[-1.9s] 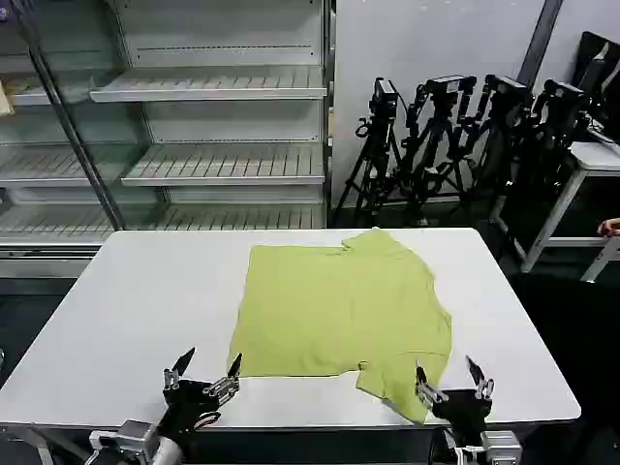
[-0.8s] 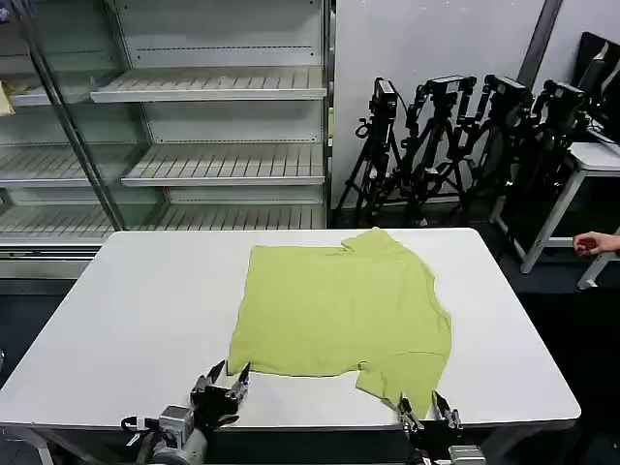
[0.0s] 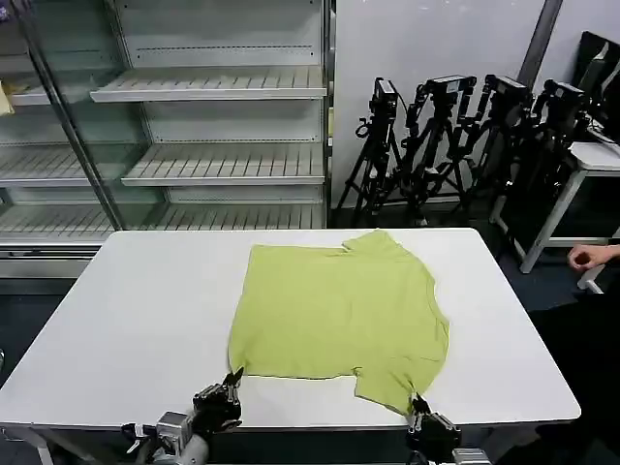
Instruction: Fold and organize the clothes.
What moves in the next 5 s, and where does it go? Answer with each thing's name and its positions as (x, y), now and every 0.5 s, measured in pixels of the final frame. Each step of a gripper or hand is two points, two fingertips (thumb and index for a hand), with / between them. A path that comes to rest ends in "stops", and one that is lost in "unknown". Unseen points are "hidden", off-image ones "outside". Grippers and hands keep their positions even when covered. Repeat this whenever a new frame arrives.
human hand: (580, 269)/(571, 264) (581, 265)/(570, 261) (587, 259)/(576, 255) (596, 252)/(588, 248) (597, 249)/(589, 244) (596, 246)/(589, 241) (594, 246)/(586, 241) (586, 254)/(576, 249) (580, 258)/(569, 253) (588, 251)/(578, 248) (609, 244)/(604, 241)
robot's left gripper: (240, 372)/(241, 372) (229, 385)/(230, 385) (228, 376)/(229, 376) (239, 351)/(240, 351) (239, 328)/(239, 328) (241, 316)/(242, 316) (234, 319)/(266, 322) (228, 328)/(260, 329) (244, 342)/(245, 342) (246, 347)/(247, 347) (244, 348)/(245, 348)
robot's right gripper: (414, 384)/(414, 384) (430, 376)/(430, 376) (433, 346)/(433, 346) (435, 323)/(435, 323) (421, 309)/(421, 309) (413, 305)/(413, 305) (390, 311)/(424, 306) (405, 319)/(441, 313) (422, 338)/(458, 334) (437, 341)/(437, 341) (438, 344)/(438, 344)

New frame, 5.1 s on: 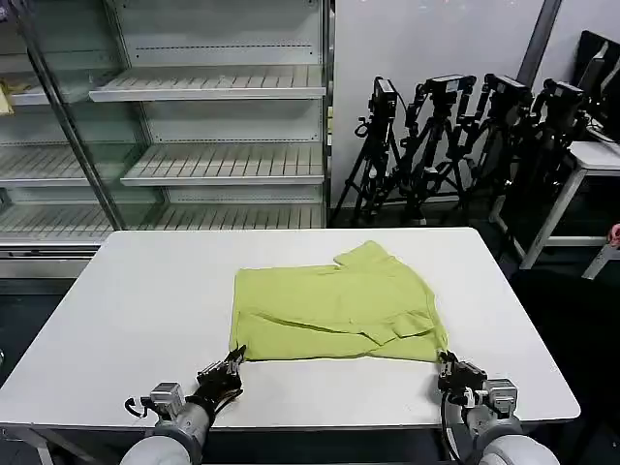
lime green T-shirt: (338, 311) (338, 314) (335, 331) (333, 340) (331, 349) (328, 358) stops
human hand: (613, 245)/(608, 240) (613, 246)/(606, 240) (594, 256)/(584, 253) (591, 268)/(580, 265) (587, 280)/(576, 277) (584, 292)/(572, 289) (596, 274)/(586, 271) (608, 257)/(601, 253) (608, 250)/(602, 246) (592, 257)/(583, 255) (587, 279)/(577, 276)
robot's left gripper: (244, 348)/(245, 348) (238, 351)/(239, 351) (229, 373)/(230, 373) (215, 401)/(216, 401) (193, 400)/(231, 403) (186, 365)/(224, 368) (183, 325)/(219, 326) (189, 308)/(222, 308) (202, 305)/(233, 305) (218, 308)/(220, 308) (225, 317)/(227, 317)
robot's right gripper: (439, 345)/(439, 345) (442, 350)/(442, 350) (443, 367)/(443, 367) (425, 395)/(463, 389) (423, 380)/(463, 373) (423, 333)/(463, 326) (402, 282)/(438, 276) (374, 265)/(404, 259) (355, 270)/(383, 264) (362, 270)/(362, 270) (361, 273)/(361, 273)

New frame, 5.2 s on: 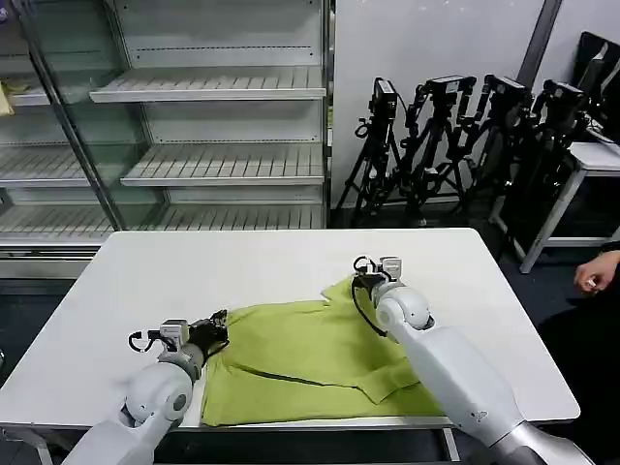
lime green T-shirt: (327, 359) (325, 357) (323, 355) (321, 355) (320, 366) (320, 374) (320, 376) (321, 377) (323, 376) (324, 376) (300, 372)
human hand: (589, 292)/(578, 288) (586, 286)/(577, 285) (584, 281)/(575, 282) (597, 258)/(587, 254) outside (604, 251)/(597, 247) (595, 258)/(586, 254) (588, 263)/(578, 259) (587, 263)/(576, 259) (586, 263)/(575, 259) (591, 259)/(582, 255)
robot's left gripper: (225, 316)/(226, 316) (215, 301)/(216, 301) (210, 293)/(212, 293) (208, 294)/(209, 295) (205, 316)/(207, 316) (206, 344)/(207, 345) (191, 350)/(227, 361) (188, 363)/(226, 367) (221, 374)/(221, 374) (223, 374)/(224, 374) (205, 363)/(206, 363)
robot's right gripper: (360, 271)/(360, 271) (366, 258)/(366, 258) (374, 253)/(374, 253) (390, 264)/(390, 264) (400, 297)/(400, 297) (405, 329)/(405, 329) (388, 350)/(423, 344) (393, 356)/(429, 351) (394, 360)/(432, 355) (396, 358)/(434, 354) (401, 355)/(440, 352)

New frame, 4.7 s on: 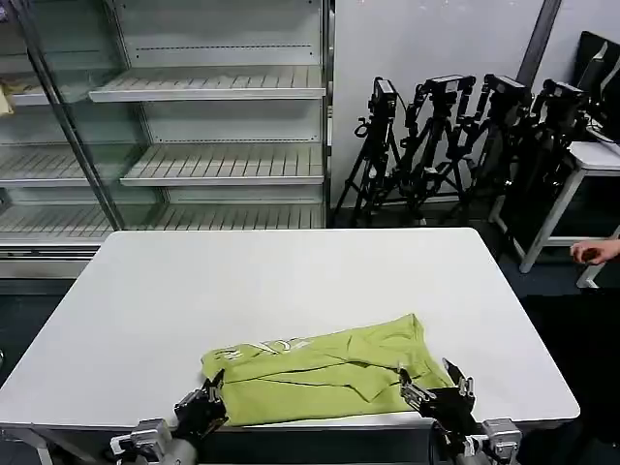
lime green T-shirt: (325, 376) (284, 370) (260, 365) (271, 363) (290, 363) (296, 364) stops
human hand: (586, 264)/(574, 259) (595, 256)/(586, 253) (593, 257)/(585, 254) (586, 269)/(575, 265) (587, 283)/(574, 279) (584, 281)/(573, 278) (585, 269)/(575, 265) (595, 256)/(587, 251) (604, 248)/(597, 243) outside outside
robot's left gripper: (221, 372)/(222, 371) (187, 353)/(187, 353) (145, 332)/(146, 332) (209, 329)/(210, 329) (283, 328)/(284, 327) (306, 339)/(333, 331) (300, 333)/(326, 327) (243, 344)/(271, 340) (235, 353)/(262, 347) (258, 349)/(259, 348) (260, 346)/(261, 345)
robot's right gripper: (399, 357)/(437, 353) (403, 353)/(442, 350) (410, 355)/(448, 351) (417, 358)/(456, 354) (419, 359)/(458, 355) (420, 359)/(459, 355) (416, 356)/(456, 351) (414, 354)/(453, 349) (420, 354)/(459, 349) (423, 355)/(464, 352) (424, 357)/(465, 354)

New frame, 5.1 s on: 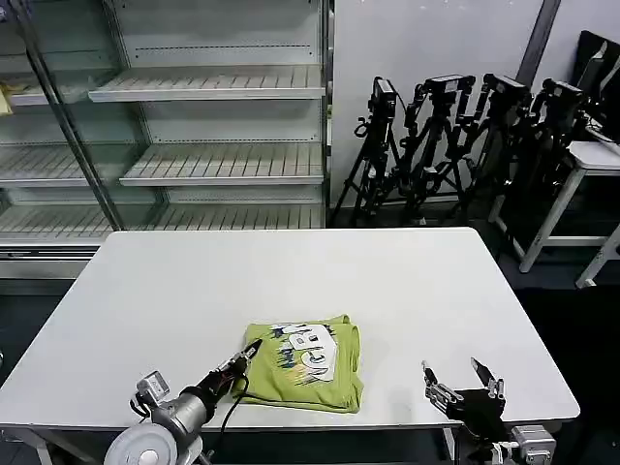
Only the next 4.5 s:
lime green T-shirt: (300, 365) (238, 351) (157, 335) (143, 334) (194, 335) (252, 327) (272, 326) stops
robot's left gripper: (259, 343)/(260, 343) (218, 332)/(219, 331) (88, 277)/(89, 276) (153, 307)/(154, 307) (244, 334)/(245, 334) (291, 307)/(322, 313) (304, 296)/(335, 300) (218, 304)/(253, 306) (154, 324)/(195, 325) (145, 331)/(188, 334)
robot's right gripper: (423, 356)/(464, 353) (419, 352)/(459, 350) (409, 339)/(449, 337) (409, 338)/(449, 336) (413, 342)/(454, 341) (417, 345)/(458, 344) (418, 337)/(460, 335) (409, 323)/(451, 318) (403, 314)/(445, 309) (403, 311)/(446, 307)

